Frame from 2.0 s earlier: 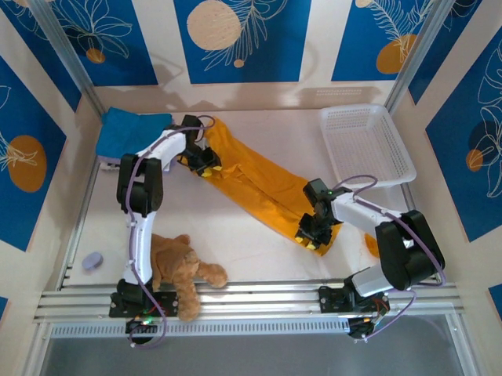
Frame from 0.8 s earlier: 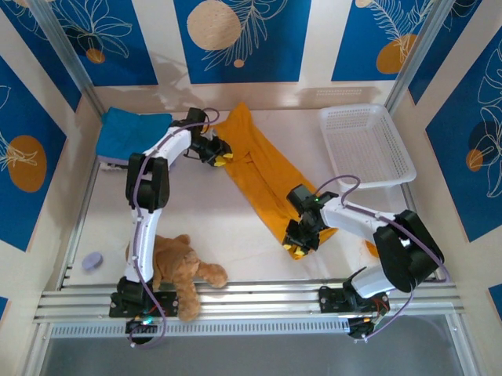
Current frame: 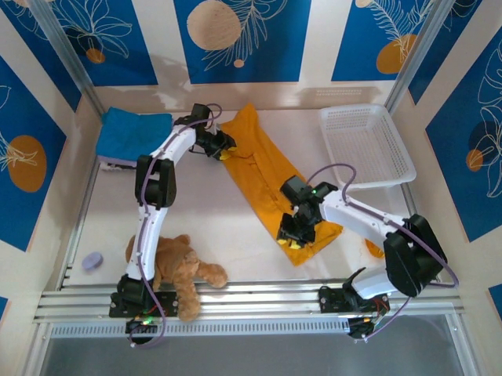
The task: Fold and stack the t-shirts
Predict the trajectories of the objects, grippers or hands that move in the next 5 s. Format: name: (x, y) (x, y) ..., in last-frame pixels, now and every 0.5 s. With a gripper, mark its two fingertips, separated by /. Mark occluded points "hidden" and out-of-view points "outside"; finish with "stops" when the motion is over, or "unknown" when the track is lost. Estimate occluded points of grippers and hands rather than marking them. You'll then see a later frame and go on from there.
orange t-shirt: (276, 186) (265, 187) (256, 188) stops
robot's left gripper: (232, 156)/(237, 150) (210, 138)/(215, 132) (197, 139)/(202, 132) (214, 165)/(221, 160) (233, 190)/(241, 186) (232, 192)/(240, 188) (231, 193)/(240, 189) (231, 195)/(239, 191) (227, 193)/(237, 190) (226, 226)/(237, 225) (225, 246)/(236, 248)
robot's right gripper: (282, 242)/(291, 245) (275, 231)/(283, 234) (230, 229)/(238, 231) (246, 215)/(254, 217) (287, 247)/(295, 250) (295, 247)/(303, 250) (298, 245)/(300, 245) (305, 249)/(306, 249) (298, 241)/(307, 245) (299, 243)/(308, 246) (303, 247)/(305, 248)

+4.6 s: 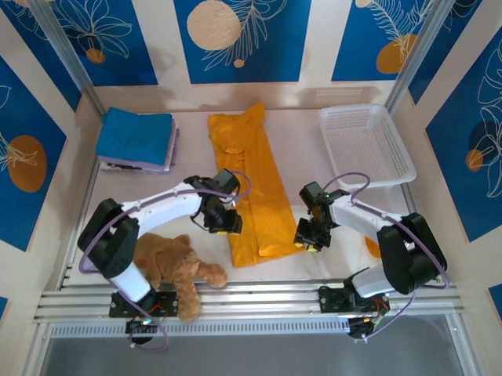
orange t-shirt: (255, 189) (255, 189) (255, 189) (254, 186) (253, 181) (251, 175) (250, 169) (249, 164) (248, 159) stops
robot's left gripper: (226, 232)/(237, 233) (224, 252)/(236, 253) (230, 259)/(239, 259) (234, 266)/(237, 267) (230, 264)/(231, 264) (232, 223)/(232, 223) (225, 186)/(225, 186) (221, 165)/(222, 165) (214, 160)/(221, 157) (210, 166)/(218, 162) (234, 196)/(243, 193)
robot's right gripper: (299, 244)/(308, 248) (303, 247)/(303, 248) (302, 246)/(302, 246) (303, 247)/(304, 247) (300, 250)/(300, 250) (290, 221)/(291, 221) (281, 175)/(281, 175) (278, 153)/(278, 153) (275, 147)/(280, 151) (277, 164)/(284, 169) (274, 187)/(281, 191)

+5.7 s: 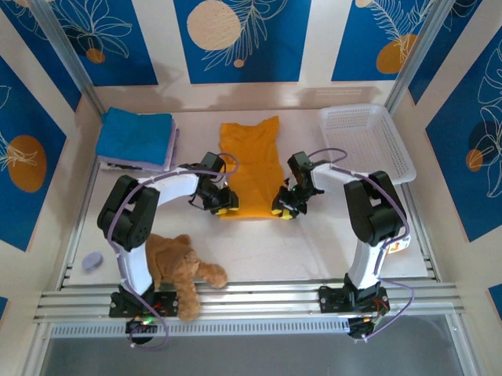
orange t-shirt: (251, 171) (250, 193) (250, 193) (250, 193) (250, 193) (250, 193) (250, 193) (250, 196) (251, 205) (253, 219) (256, 219)
robot's left gripper: (228, 212)/(237, 209) (226, 238)/(236, 236) (218, 236)/(229, 235) (213, 244)/(223, 243) (217, 245)/(225, 244) (224, 244)/(227, 243) (225, 243)/(225, 243) (221, 242)/(221, 242) (216, 244)/(216, 244) (216, 252)/(216, 252) (219, 244)/(219, 244)
robot's right gripper: (274, 213)/(281, 216) (283, 241)/(291, 244) (290, 239)/(298, 242) (290, 242)/(297, 244) (285, 240)/(291, 242) (283, 241)/(288, 243) (284, 240)/(285, 240) (284, 241)/(284, 241) (285, 251)/(286, 251) (284, 267)/(285, 267) (287, 265)/(287, 265)

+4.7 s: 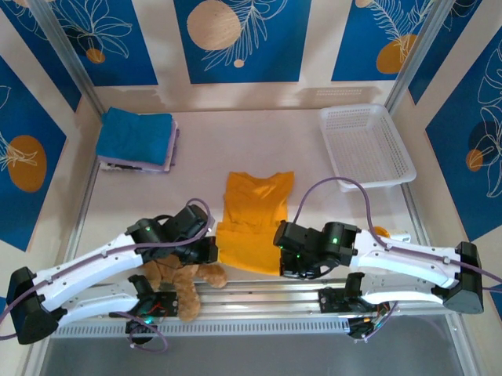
orange t-shirt: (254, 225) (258, 215) (258, 209) (259, 203) (261, 192) (262, 187) (260, 192) (253, 210) stops
robot's left gripper: (216, 257)/(216, 257) (224, 234)/(224, 234) (226, 212)/(226, 212) (233, 187)/(234, 187) (242, 154)/(250, 151) (234, 160)/(243, 157) (231, 191)/(240, 190) (220, 212)/(230, 211) (226, 175)/(237, 174) (231, 176)/(241, 175) (237, 180)/(237, 180)
robot's right gripper: (286, 272)/(286, 272) (289, 253)/(290, 254) (292, 238)/(293, 238) (295, 212)/(296, 212) (294, 162)/(300, 165) (283, 166)/(293, 170) (269, 199)/(278, 203) (266, 215)/(277, 217) (286, 197)/(299, 201) (286, 191)/(295, 194) (288, 192)/(288, 192)

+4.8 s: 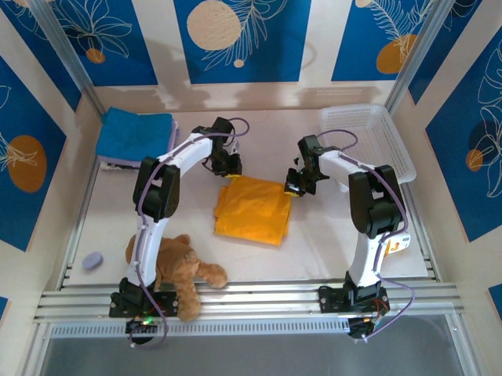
orange t-shirt: (253, 210) (254, 208) (250, 211) (246, 213) (240, 212) (236, 211) (235, 211) (235, 211) (234, 217) (231, 219) (231, 220)
robot's left gripper: (236, 176)/(239, 176) (234, 173)/(234, 173) (223, 178)/(223, 178) (214, 188)/(214, 188) (203, 188)/(204, 188) (198, 196)/(198, 196) (198, 197)/(198, 197) (197, 198)/(197, 198) (196, 192)/(196, 192) (188, 196)/(188, 196) (189, 210)/(189, 210)
robot's right gripper: (287, 192)/(289, 193) (289, 188)/(289, 188) (286, 195)/(286, 195) (278, 191)/(278, 191) (268, 185)/(268, 185) (264, 184)/(274, 188) (262, 208)/(276, 211) (267, 211)/(267, 211) (267, 224)/(267, 224) stops

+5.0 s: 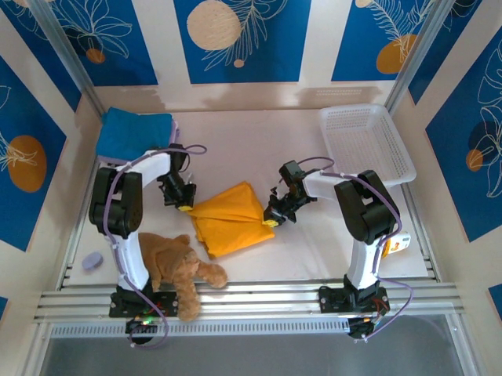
robot's left gripper: (189, 210)/(189, 210) (198, 191)/(202, 190) (189, 195)/(199, 192) (205, 212)/(211, 211) (203, 217)/(210, 215) (205, 212)/(205, 212) (204, 218)/(210, 216) (208, 217)/(208, 217) (201, 222)/(201, 222) (201, 232)/(201, 232) (199, 215)/(205, 214)
robot's right gripper: (265, 224)/(265, 224) (268, 222)/(269, 222) (268, 222)/(269, 222) (268, 222)/(269, 222) (268, 222)/(269, 222) (268, 222)/(269, 222) (268, 222)/(269, 222) (268, 222)/(269, 222) (268, 222)/(269, 222) (266, 219)/(273, 223) (270, 208)/(278, 212)

